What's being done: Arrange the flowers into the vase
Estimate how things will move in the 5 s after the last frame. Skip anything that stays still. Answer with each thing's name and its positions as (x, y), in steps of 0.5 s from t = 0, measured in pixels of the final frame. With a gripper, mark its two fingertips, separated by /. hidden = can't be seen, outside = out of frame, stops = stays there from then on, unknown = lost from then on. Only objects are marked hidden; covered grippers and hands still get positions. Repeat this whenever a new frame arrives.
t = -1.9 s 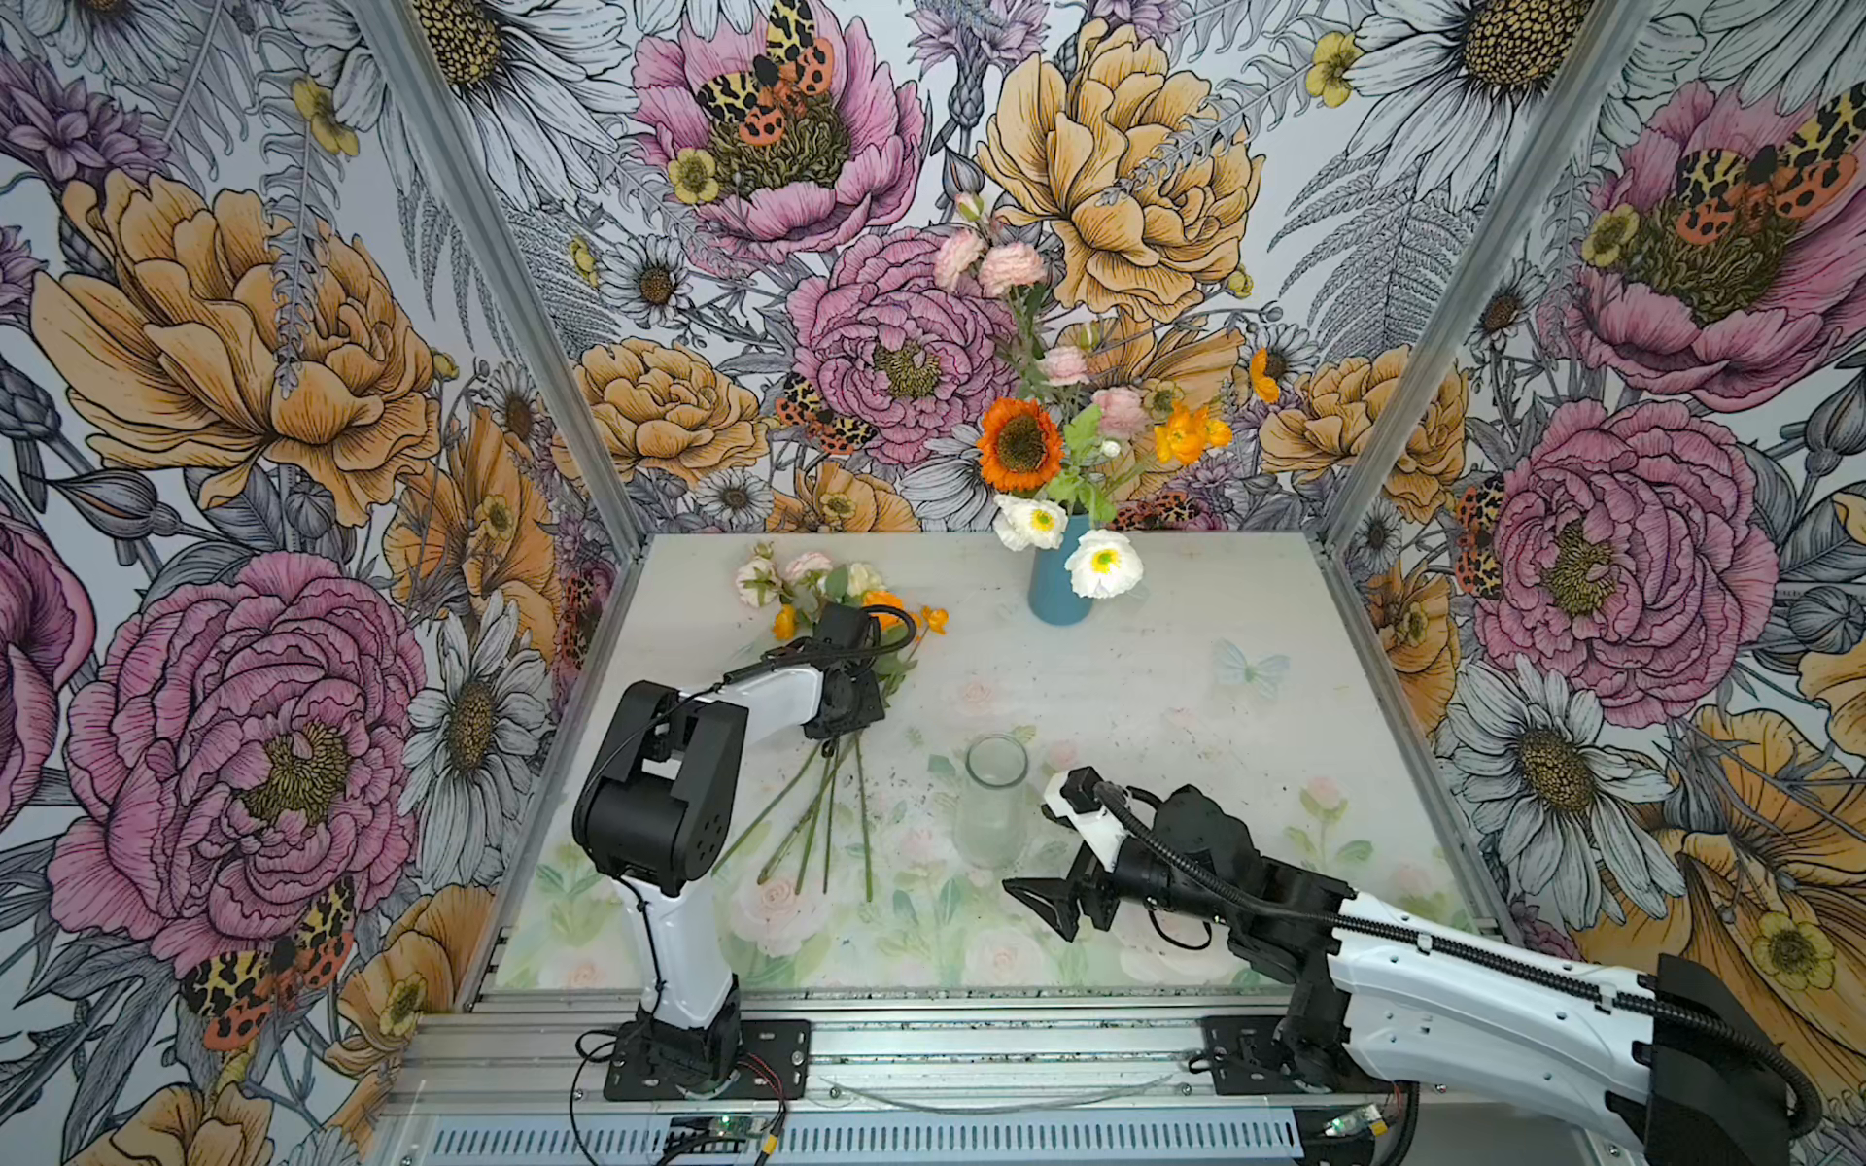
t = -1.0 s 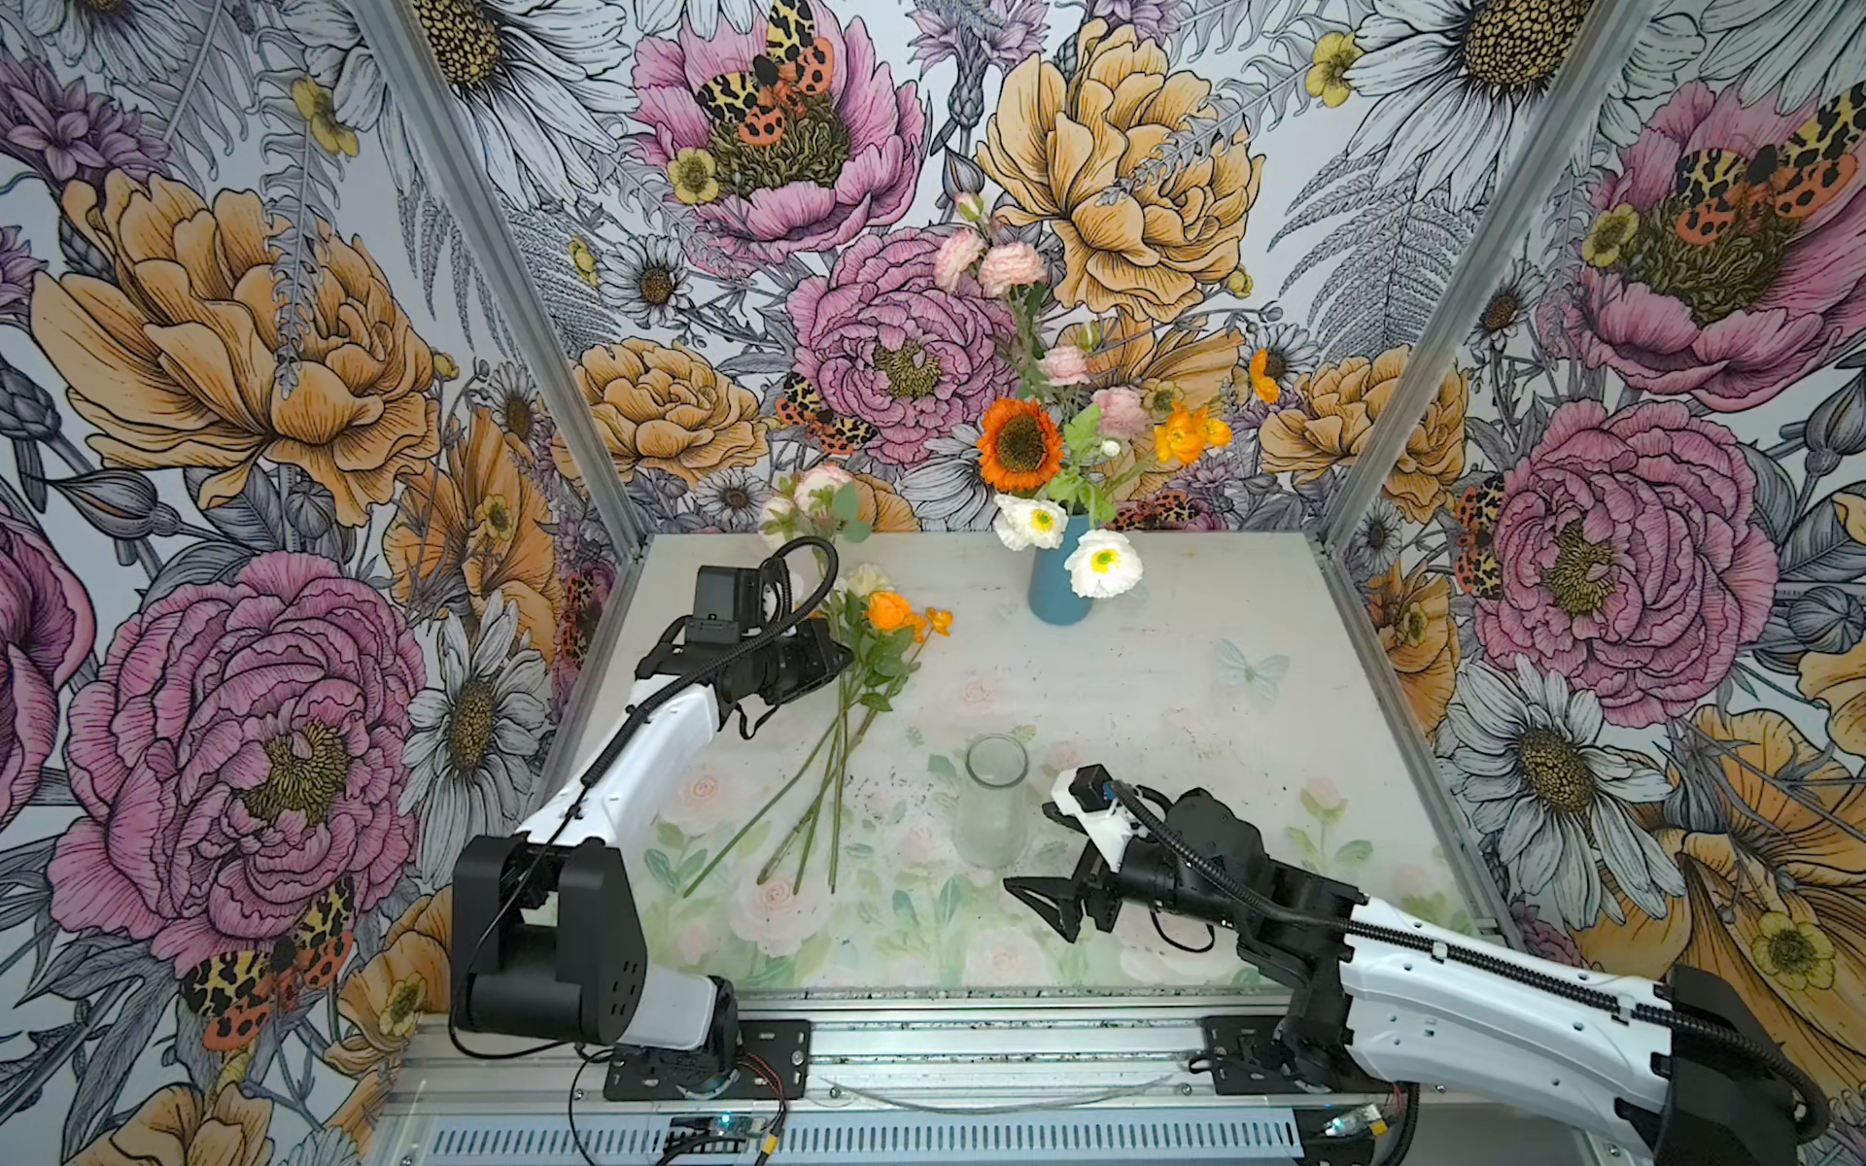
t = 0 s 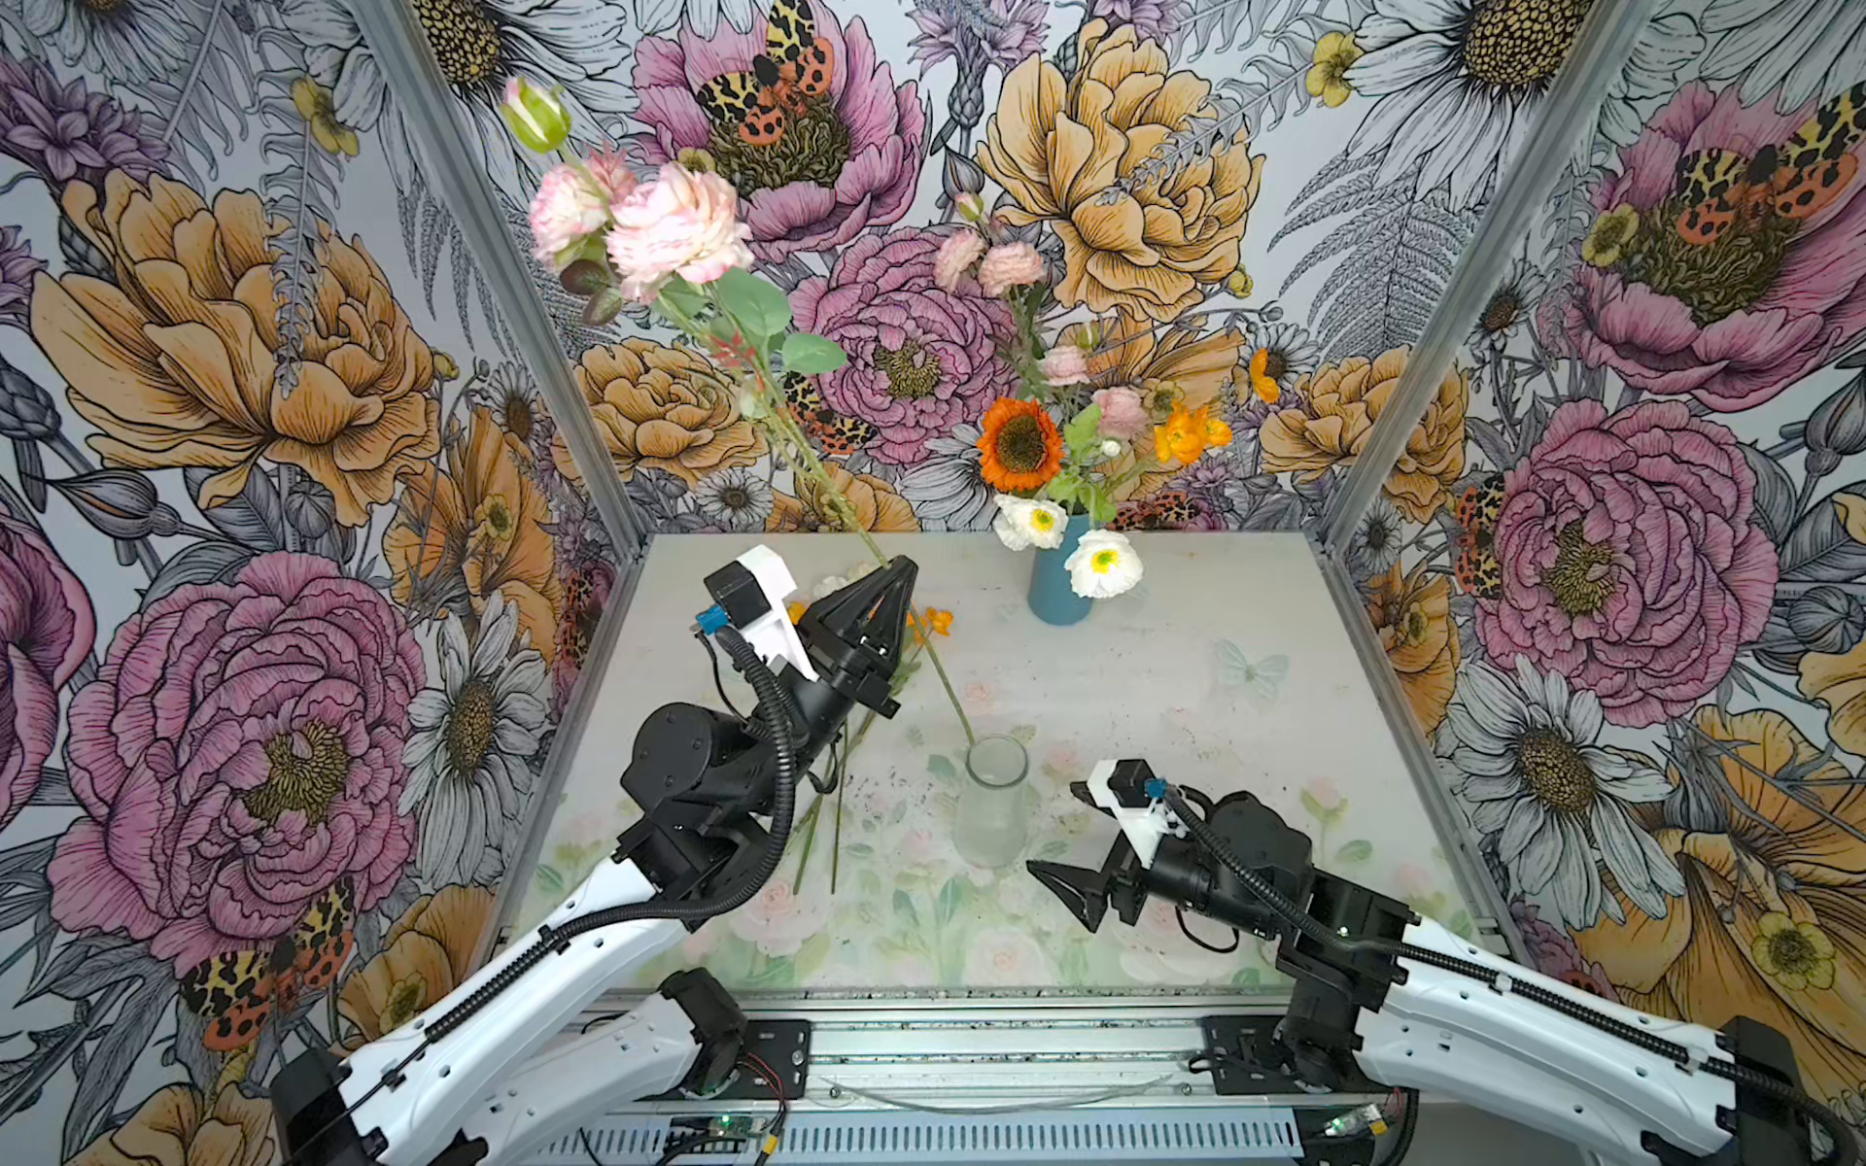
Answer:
pink flower spray: (723, 361) (855, 413) (967, 521) (979, 555) (948, 559) (957, 560) stops
small white rose: (837, 723) (837, 723) (837, 723) (837, 723) (837, 723) (837, 723) (837, 723) (836, 723) (837, 723) (833, 695) (815, 592)
robot's left gripper: (907, 560)/(910, 562) (982, 605)/(984, 608) (1010, 688)/(1013, 690) (1001, 714)/(1008, 720) (949, 688)/(1007, 732) (784, 684)/(847, 674) (824, 710)/(850, 699) (839, 729)/(861, 720) (846, 733)/(861, 727) (851, 718)/(853, 718) (817, 676)/(819, 675)

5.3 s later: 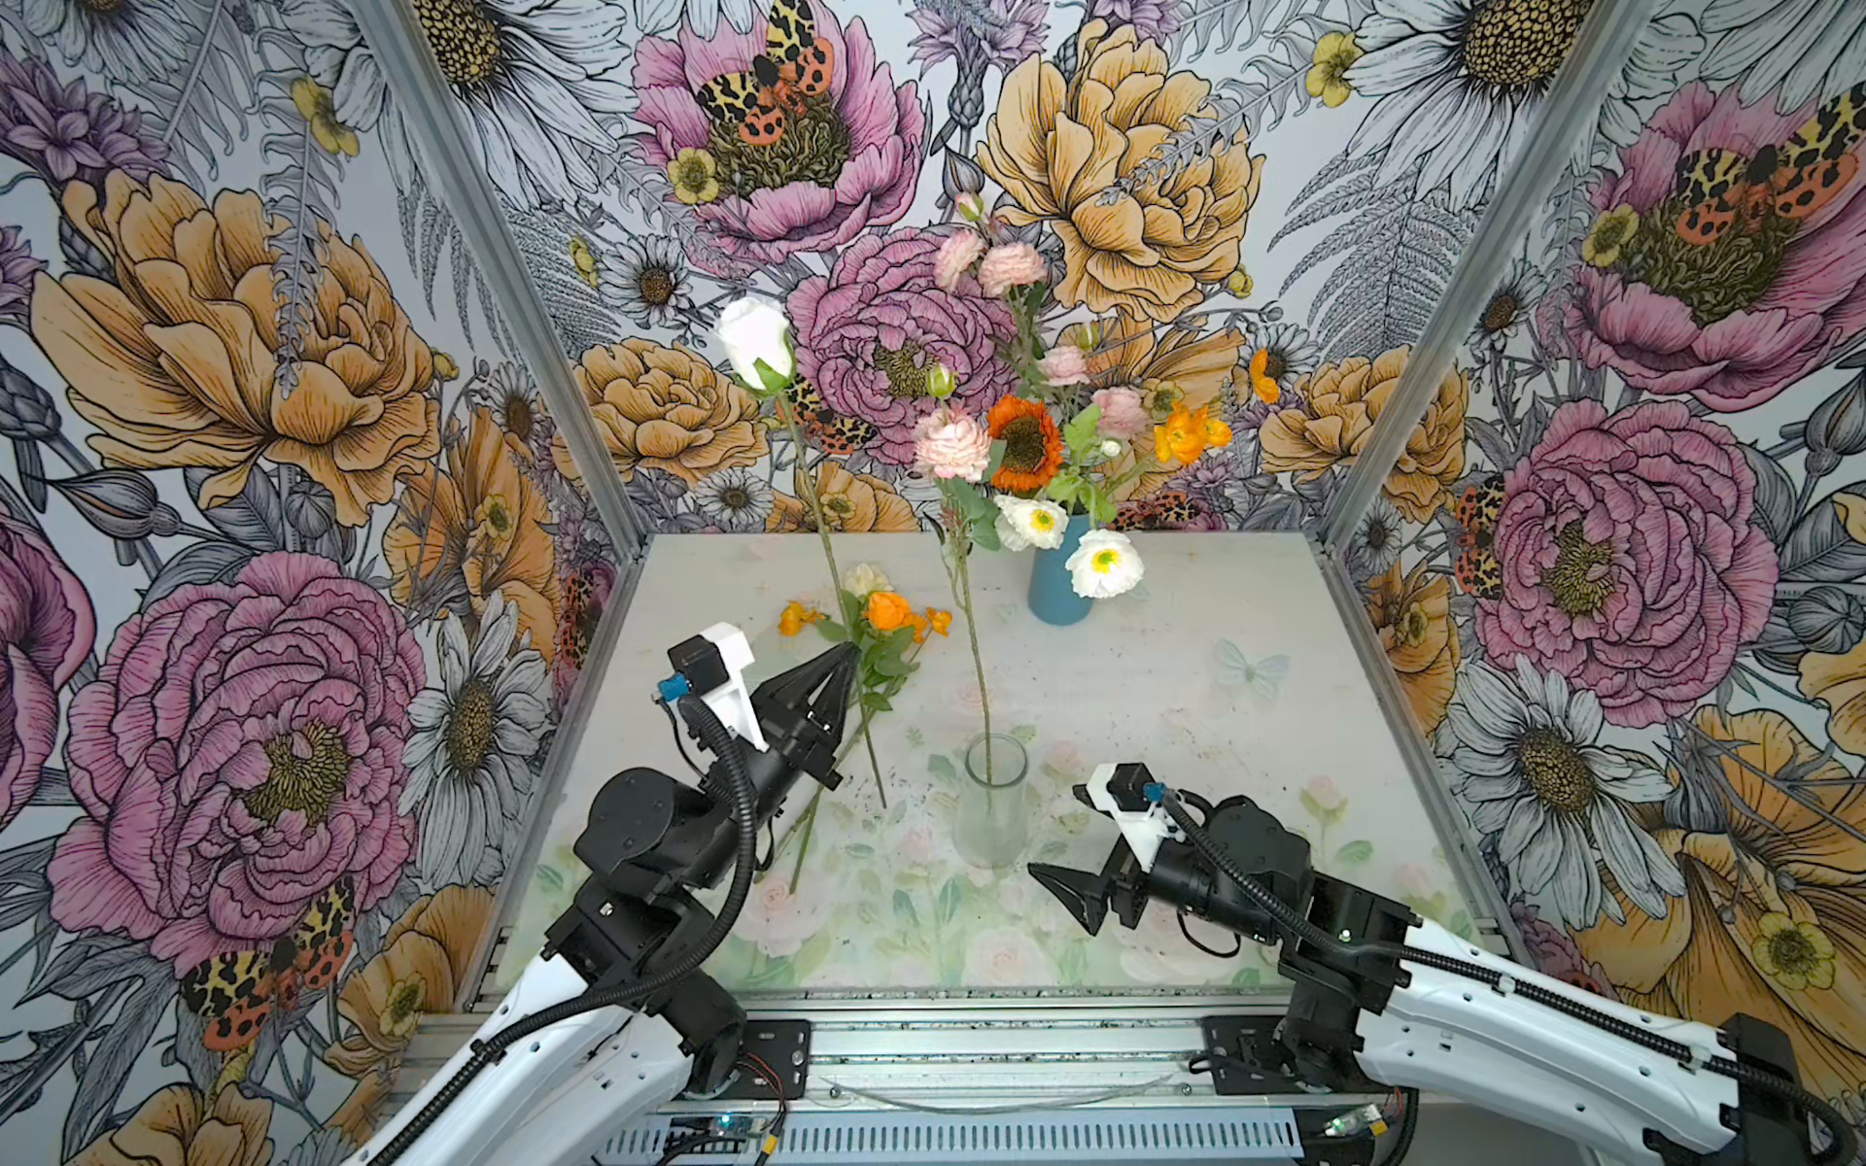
small white rose: (808, 501) (933, 507) (1020, 538) (1047, 606) (1050, 645) (1050, 665) stops
large cream rose with leaves: (845, 708) (845, 708) (845, 708) (845, 708) (845, 708) (845, 708) (845, 708) (845, 708) (840, 707) (835, 686) (842, 588)
robot's left gripper: (856, 645)/(858, 646) (1004, 627)/(1007, 629) (1015, 661)/(1017, 664) (1009, 707)/(1011, 709) (1003, 712)/(1022, 735) (893, 676)/(929, 697) (811, 738)/(831, 733) (829, 737)/(847, 732) (835, 736)/(848, 732) (839, 733)/(841, 733) (795, 675)/(798, 674)
robot's right gripper: (1030, 867)/(1072, 794) (1029, 873)/(1070, 799) (1027, 876)/(1068, 801) (1026, 877)/(1066, 803) (1021, 882)/(1060, 808) (1026, 874)/(1067, 800) (1011, 893)/(1050, 819) (999, 900)/(1037, 824) (1000, 901)/(1037, 824) (1000, 901)/(1037, 824) (1013, 877)/(1055, 803)

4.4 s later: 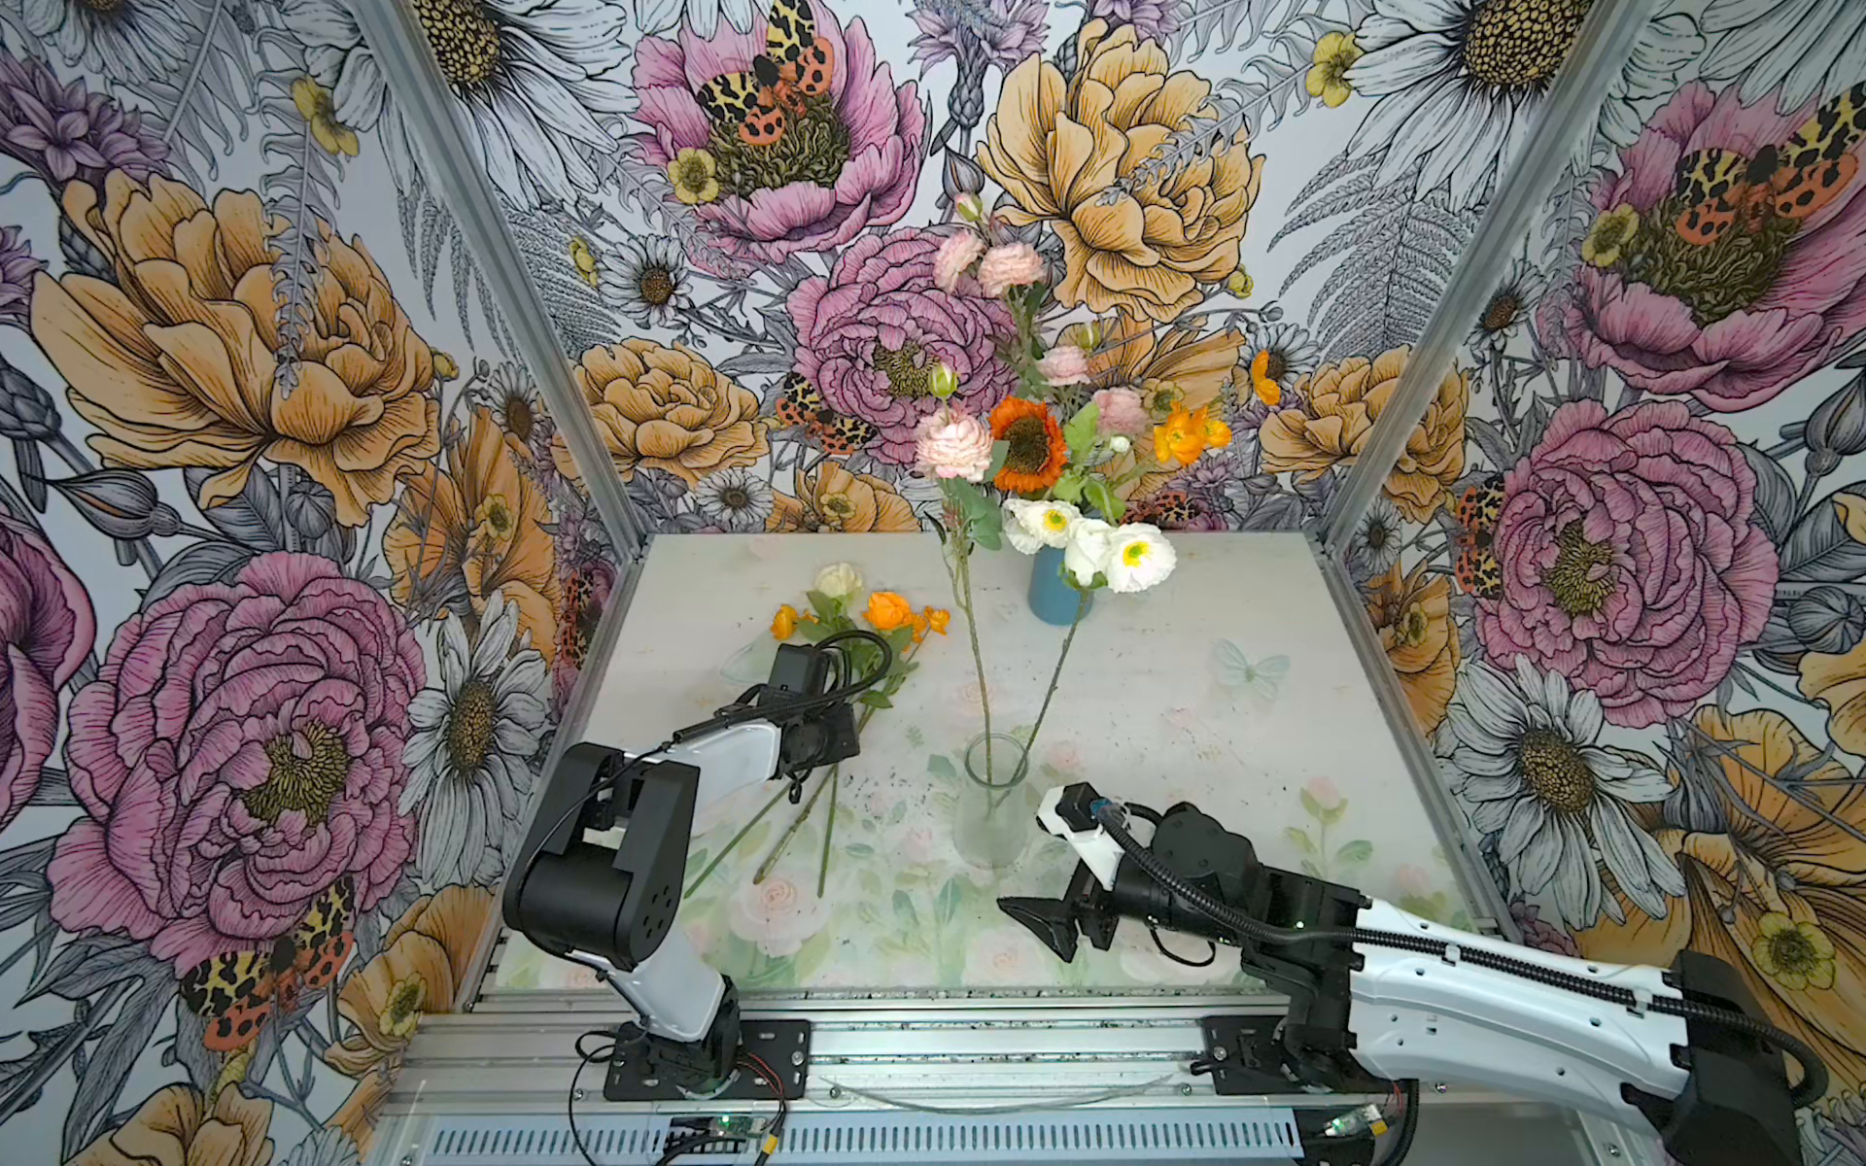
large cream rose with leaves: (834, 705) (841, 608) (847, 510) (889, 474) (985, 531) (1042, 580) (1057, 624) (1082, 643) (1102, 644) stops
robot's left gripper: (840, 739)/(842, 739) (805, 683)/(808, 682) (834, 635)/(836, 636) (966, 640)/(969, 643) (998, 670)/(1000, 673) (1023, 712)/(1025, 716) (1023, 740)/(1026, 743) (989, 718)/(1017, 754) (820, 641)/(860, 646) (829, 738)/(852, 735) (828, 730)/(848, 729)
robot's right gripper: (1000, 901)/(1038, 824) (1006, 892)/(1045, 815) (1027, 852)/(1072, 783) (1026, 860)/(1070, 791) stops

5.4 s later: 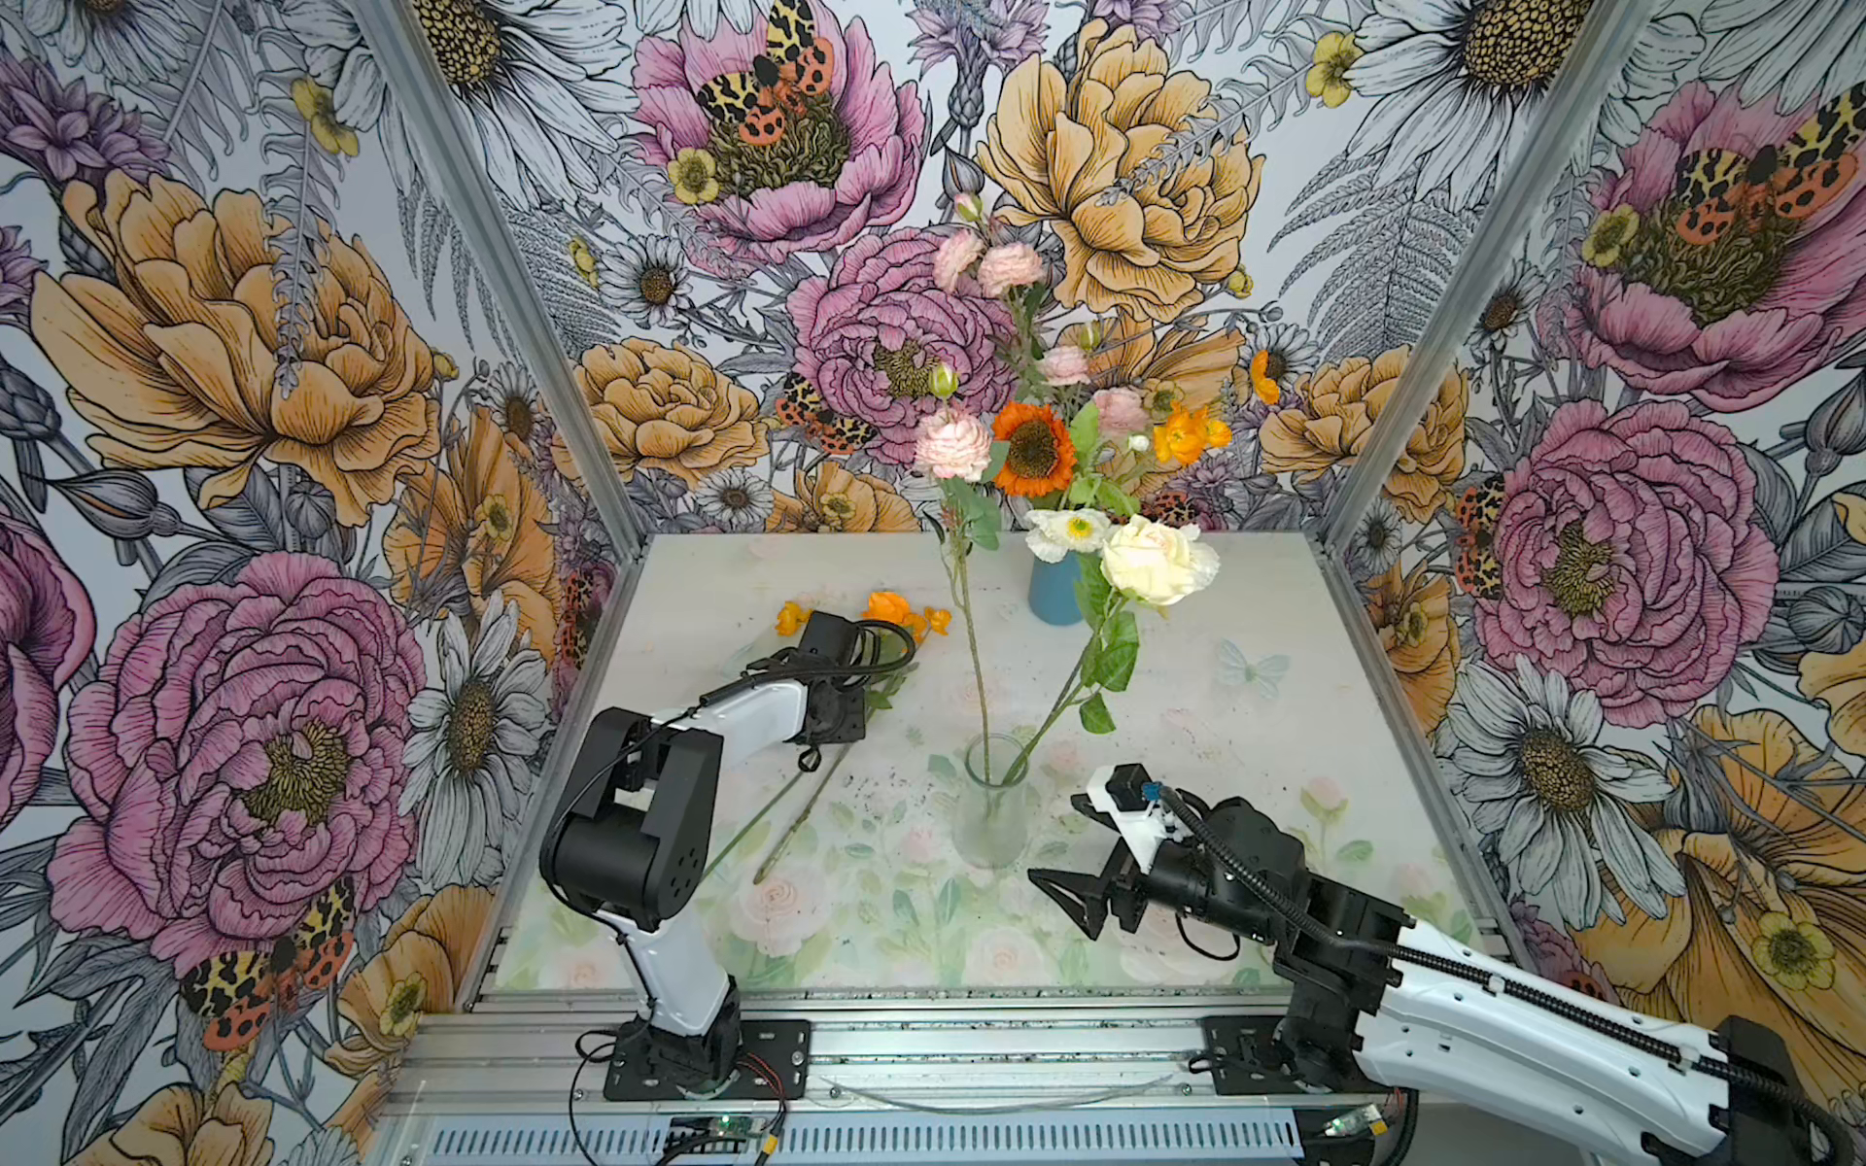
yellow-orange rose: (822, 723) (821, 734) (802, 697) (772, 589) (777, 531) (813, 531) (775, 537) (780, 559) (853, 613) (903, 640) (913, 653)
robot's left gripper: (822, 725)/(847, 724) (835, 720)/(837, 720) (813, 697)/(816, 697) (794, 618)/(797, 617) (877, 565)/(879, 567) (908, 585)/(911, 587) (881, 598)/(884, 600) (878, 612)/(881, 614) (923, 672)/(925, 674) (961, 703)/(964, 705) (965, 705)/(988, 723)

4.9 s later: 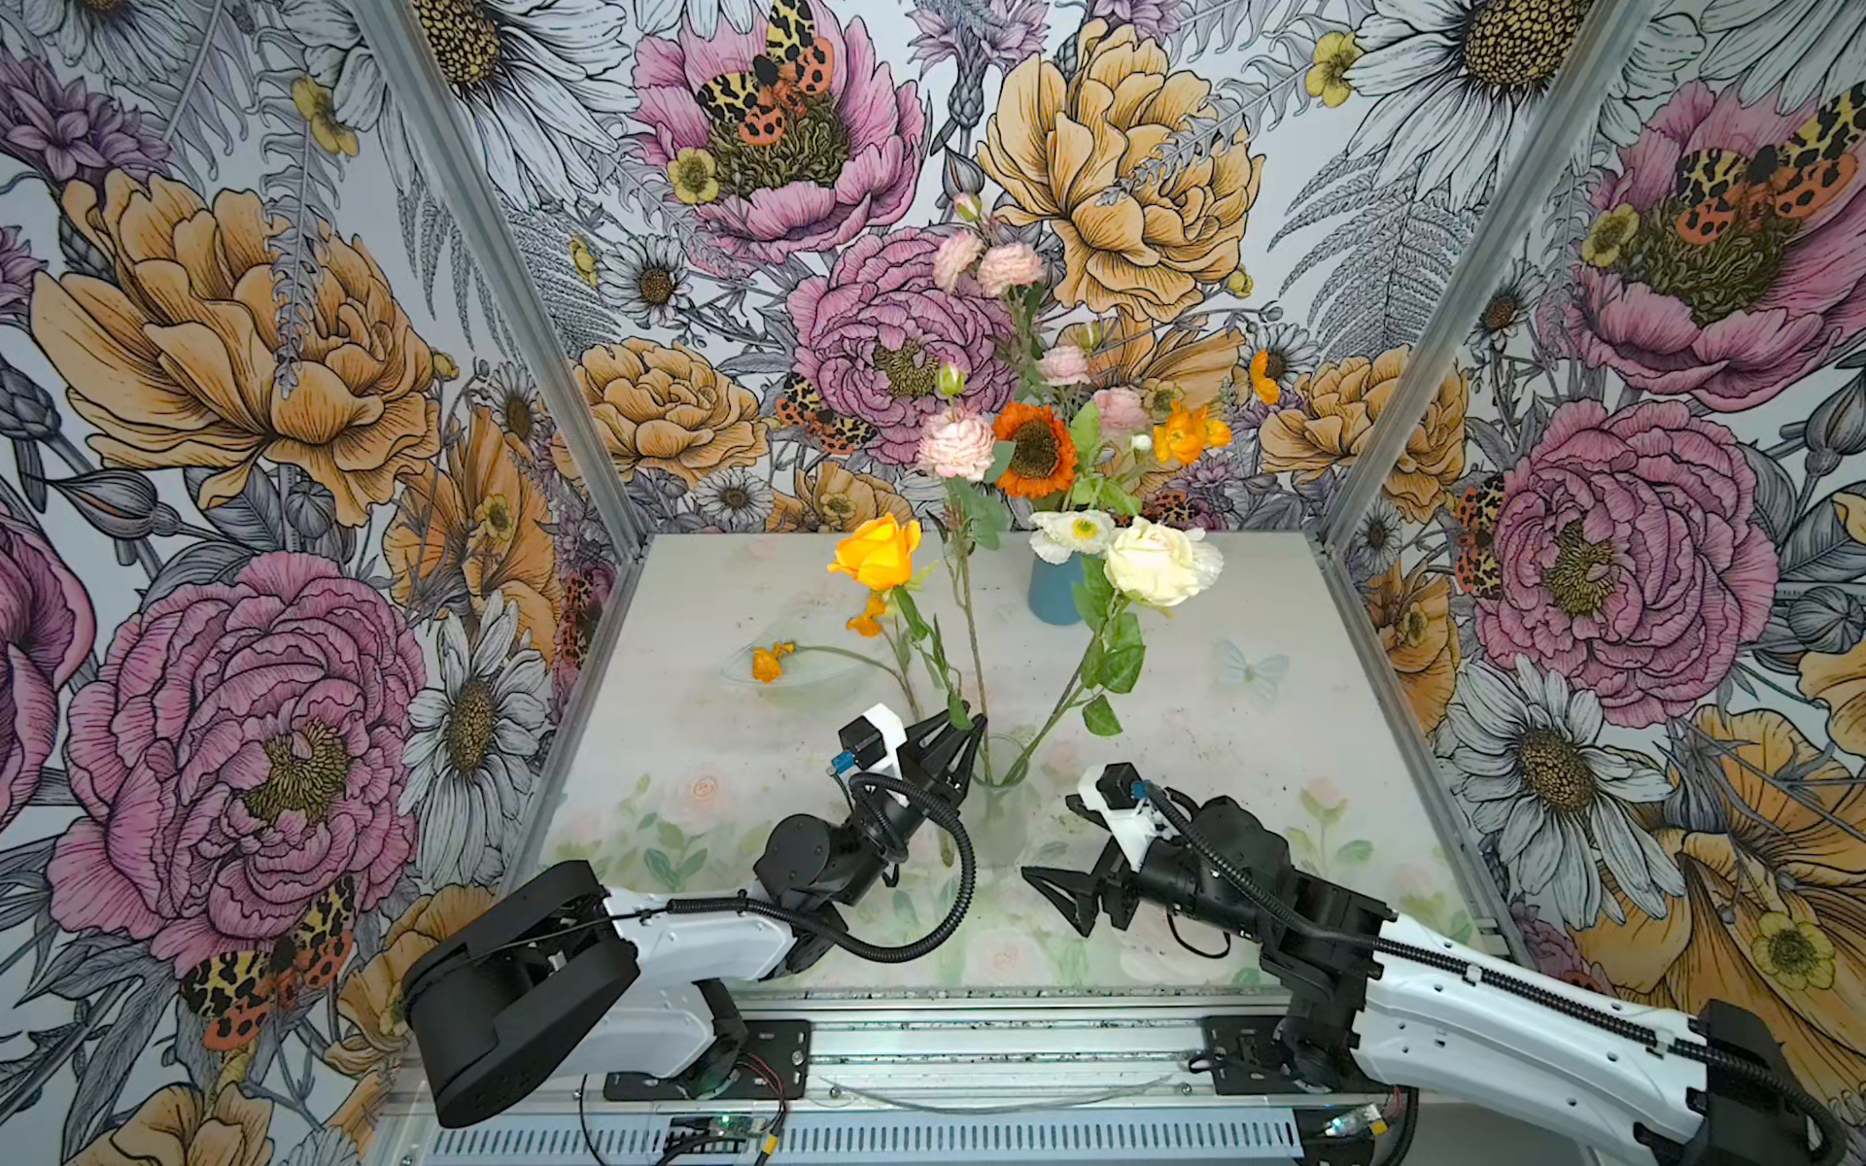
yellow-orange rose: (918, 647) (875, 688) stops
branched orange poppies: (872, 691) (872, 691) (872, 691) (872, 691) (872, 691) (872, 691) (872, 691) (738, 638) (532, 538) (848, 465) (989, 537)
robot's left gripper: (969, 706)/(985, 718) (926, 680)/(996, 724) (890, 744)/(958, 783) (857, 759)/(889, 756) (898, 723)/(915, 710) (912, 725)/(927, 712) (925, 717)/(930, 712) (815, 669)/(816, 668) (690, 607)/(693, 607) (965, 610)/(969, 615) (1058, 651)/(1061, 656)

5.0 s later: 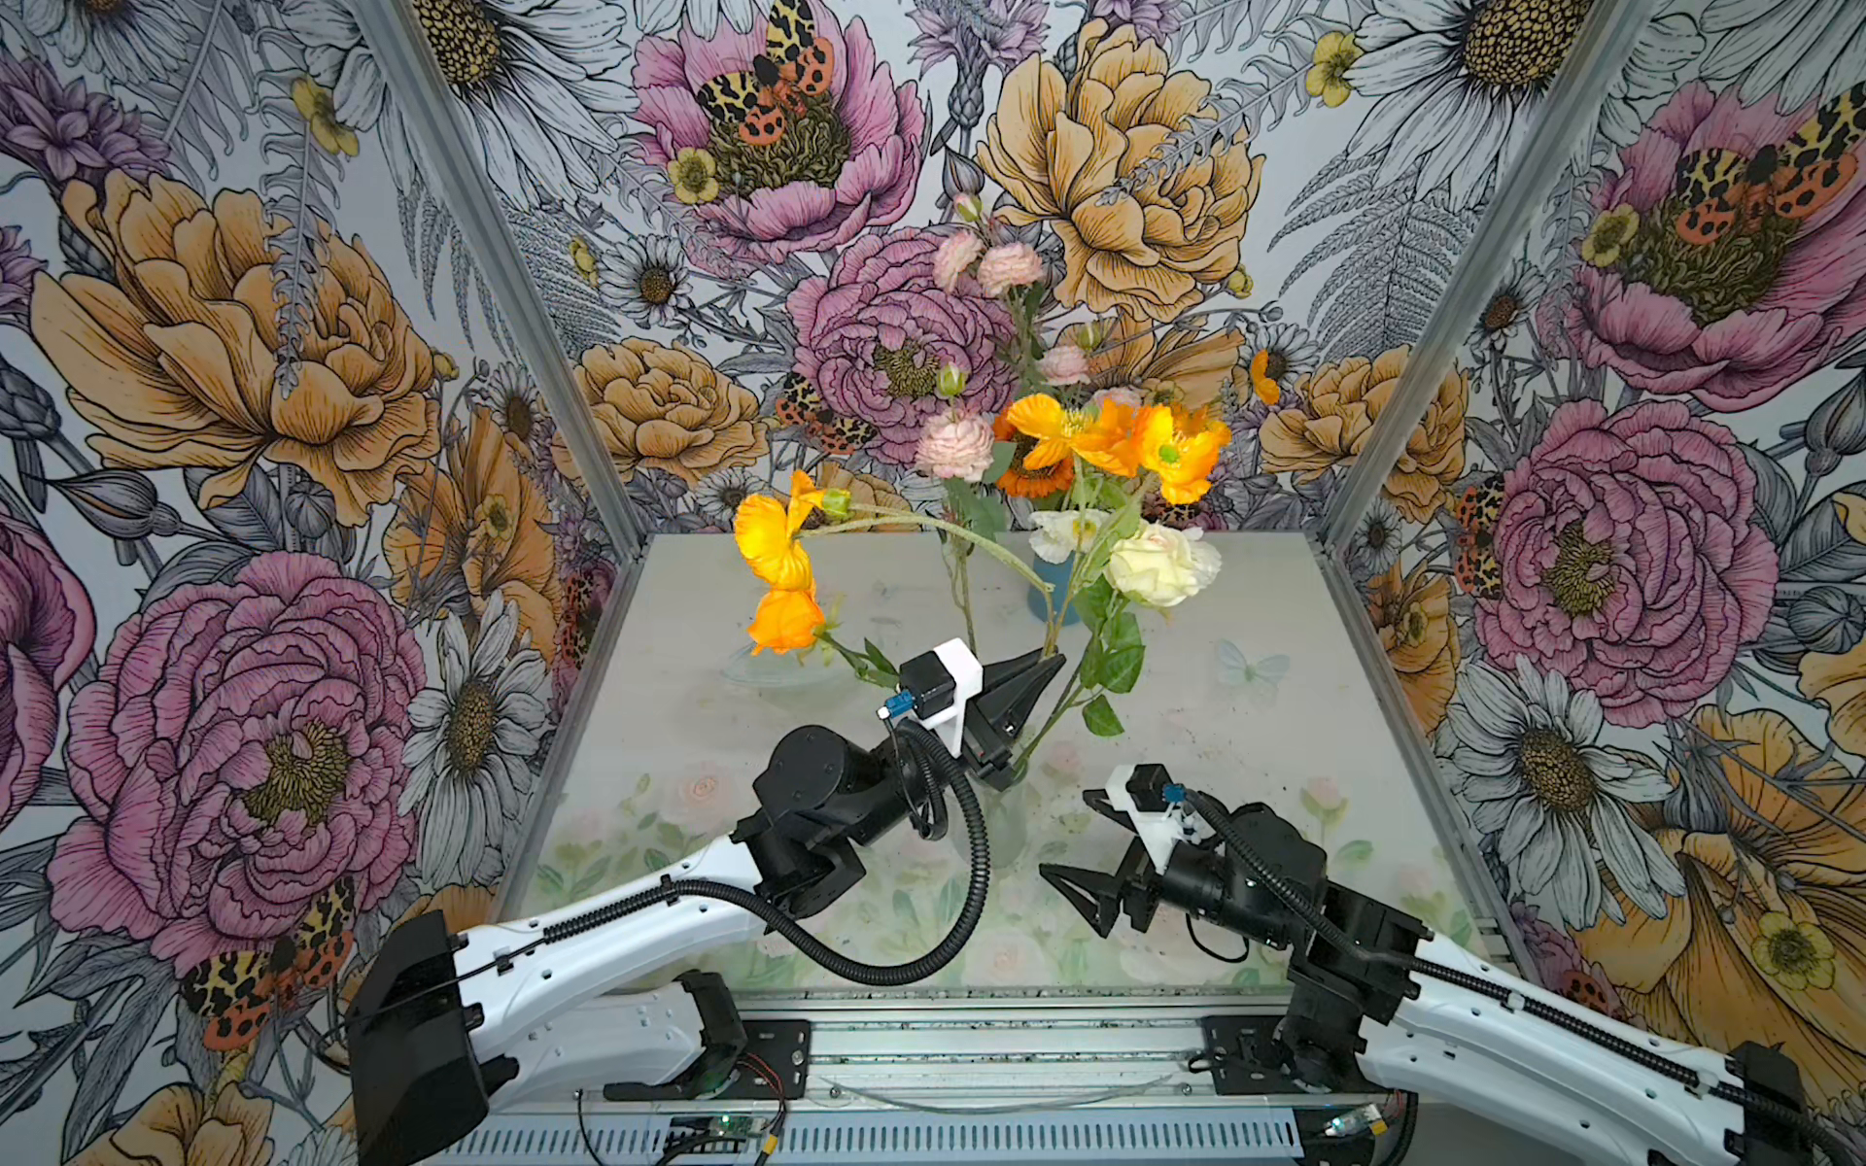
yellow-orange rose: (875, 679) (875, 679) (875, 679) (876, 677) (877, 671) (875, 673) (875, 673) (875, 673) (875, 673) (870, 673) (871, 634)
branched orange poppies: (997, 542) (968, 577) (984, 621) (1006, 667) (1006, 665) (1006, 665) (1006, 665) (1006, 665) (1006, 665) (1001, 665) (1004, 636)
robot's left gripper: (1057, 651)/(1061, 656) (1032, 669)/(1036, 672) (1031, 706)/(1034, 709) (1011, 702)/(1042, 728) (995, 726)/(1065, 800) (971, 782)/(1041, 851) (944, 757)/(1017, 809) (960, 741)/(1028, 791) (975, 736)/(1037, 783) (993, 736)/(1038, 772) (996, 735)/(1040, 774)

